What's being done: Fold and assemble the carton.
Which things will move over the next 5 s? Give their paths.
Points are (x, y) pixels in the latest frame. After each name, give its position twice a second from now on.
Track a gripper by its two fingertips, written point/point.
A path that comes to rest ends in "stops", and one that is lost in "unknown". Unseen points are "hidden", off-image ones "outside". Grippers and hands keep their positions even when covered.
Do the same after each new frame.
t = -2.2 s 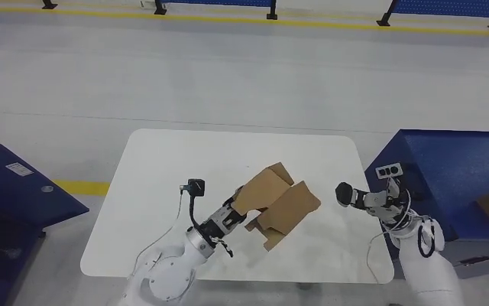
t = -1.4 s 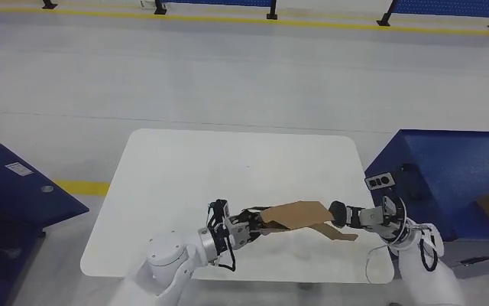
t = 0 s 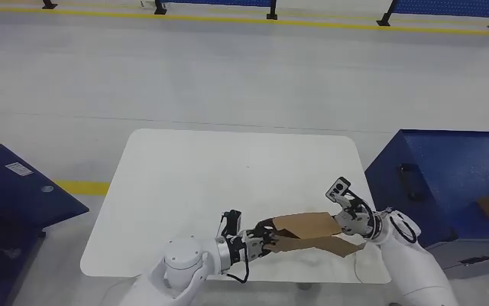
brown cardboard carton: (312, 233) (313, 221) (313, 213) (303, 219) (305, 226) (300, 232) (297, 236) (299, 234) (300, 232) (306, 225) (313, 218)
robot's left gripper: (285, 234)/(285, 233) (288, 237)/(288, 236) (266, 222)/(267, 200) (257, 206)/(256, 182) (272, 223)/(282, 209) (280, 227)/(290, 216) (282, 229)/(295, 221) (279, 224)/(293, 217) (282, 227)/(296, 218) (256, 214)/(261, 200) (257, 223)/(274, 206)
robot's right gripper: (337, 191)/(309, 223) (314, 209)/(308, 217) (319, 197)/(319, 197) (308, 211)/(307, 212) (305, 219)/(305, 220) (300, 227)/(300, 227) (298, 231)/(298, 231) (297, 230)/(297, 231) (295, 231)/(295, 232) (316, 204)/(315, 204) (318, 208)/(317, 209)

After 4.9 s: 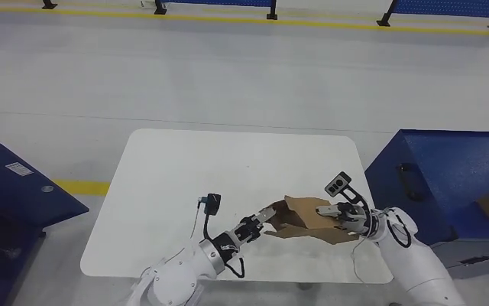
brown cardboard carton: (312, 219) (319, 215) (321, 217) (318, 212) (316, 206) (313, 206) (307, 213) (305, 216) (304, 222) (307, 224) (310, 214)
robot's left gripper: (257, 222)/(274, 207) (257, 223)/(274, 205) (263, 228)/(281, 209) (251, 216)/(257, 190) (250, 213)/(247, 189) (252, 210)/(281, 226) (243, 204)/(287, 224) (233, 199)/(277, 213) (240, 205)/(285, 222) (242, 204)/(288, 222) (207, 192)/(253, 208)
robot's right gripper: (316, 208)/(316, 209) (326, 205)/(325, 205) (327, 205)/(327, 206) (329, 201)/(329, 201) (325, 193)/(325, 193) (320, 196)/(320, 197) (312, 204)/(312, 205) (310, 208)/(310, 208) (310, 213)/(310, 213) (309, 215)/(309, 215) (313, 192)/(313, 193)

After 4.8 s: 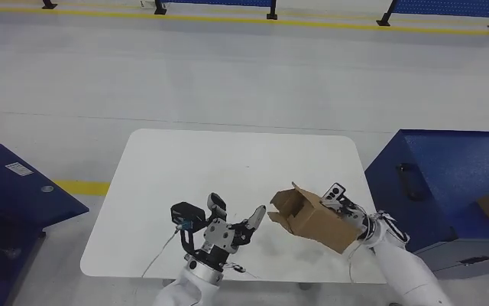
brown cardboard carton: (316, 218) (303, 209) (303, 208) (303, 207) (299, 216) (300, 218) (299, 210) (298, 212) (299, 216) (300, 218) (303, 210)
robot's left gripper: (220, 192)/(267, 208) (209, 194)/(253, 209) (209, 194)/(253, 209) (203, 201)/(251, 219) (218, 194)/(269, 216) (229, 194)/(278, 218) (219, 181)/(272, 201) (230, 178)/(284, 198) (234, 185)/(285, 205) (239, 185)/(292, 207) (215, 183)/(270, 202)
robot's right gripper: (320, 200)/(320, 200) (305, 191)/(304, 192) (305, 191)/(304, 192) (307, 189)/(307, 190) (301, 196)/(300, 197) (300, 199)/(299, 200) (304, 194)/(303, 195) (298, 204)/(298, 204) (304, 205)/(304, 205) (305, 204)/(304, 205) (308, 190)/(308, 191)

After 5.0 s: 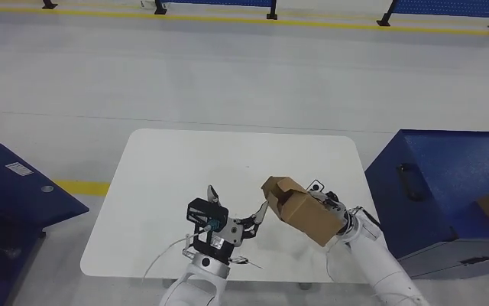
brown cardboard carton: (303, 210) (295, 221) (297, 225) (298, 229) (301, 229) (303, 226) (296, 217) (289, 211) (286, 216) (290, 221) (293, 223)
robot's left gripper: (215, 183)/(270, 202) (195, 170)/(251, 185) (218, 182)/(271, 208) (229, 189)/(279, 219) (234, 191)/(283, 222) (221, 182)/(275, 210) (221, 182)/(275, 211) (210, 181)/(262, 210) (204, 184)/(241, 191) (224, 200)/(253, 204) (232, 201)/(263, 207)
robot's right gripper: (308, 190)/(308, 191) (299, 200)/(298, 200) (300, 202)/(300, 203) (296, 207)/(296, 208) (297, 209)/(297, 210) (299, 204)/(299, 204) (297, 196)/(296, 197) (291, 189)/(290, 190) (288, 195)/(288, 195) (292, 198)/(292, 198) (290, 200)/(290, 201)

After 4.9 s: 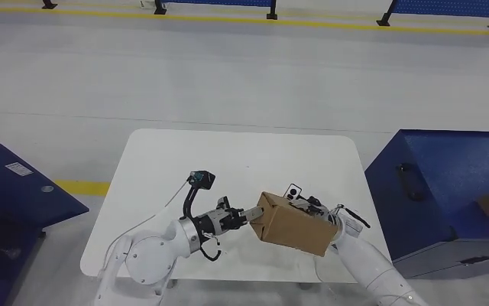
brown cardboard carton: (293, 223) (292, 221) (287, 197) (296, 214) (278, 211) (262, 210) (255, 210) stops
robot's left gripper: (232, 203)/(263, 208) (235, 195)/(265, 213) (219, 190)/(245, 196) (221, 192)/(245, 197) (221, 192)/(245, 197) (221, 192)/(245, 197) (221, 192)/(245, 197) (221, 192)/(245, 197) (221, 192)/(245, 197) (235, 218)/(257, 218) (228, 208)/(262, 218)
robot's right gripper: (290, 201)/(290, 202) (291, 198)/(290, 199) (281, 174)/(281, 174) (290, 192)/(290, 193) (277, 198)/(277, 199) (266, 198)/(265, 204) (268, 165)/(268, 168) (307, 156)/(307, 156) (313, 154)/(310, 161) (322, 148)/(311, 168) (324, 148)/(311, 169)

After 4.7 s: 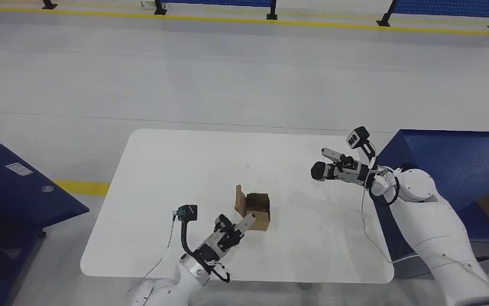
robot's left gripper: (231, 216)/(254, 214) (224, 206)/(259, 217) (228, 206)/(245, 208) (247, 205)/(247, 205) (257, 204)/(257, 204) (252, 205)/(255, 206) (238, 205)/(262, 213) (241, 219)/(272, 227) (244, 229)/(276, 235) (238, 233)/(274, 228) (225, 225)/(262, 218)
robot's right gripper: (324, 148)/(311, 169) (324, 148)/(311, 169) (324, 148)/(311, 169) (324, 148)/(311, 169) (324, 148)/(311, 169) (324, 148)/(311, 169) (324, 148)/(311, 169) (304, 156)/(321, 171) (302, 161)/(318, 179) (290, 180)/(314, 187) (274, 193)/(300, 194)

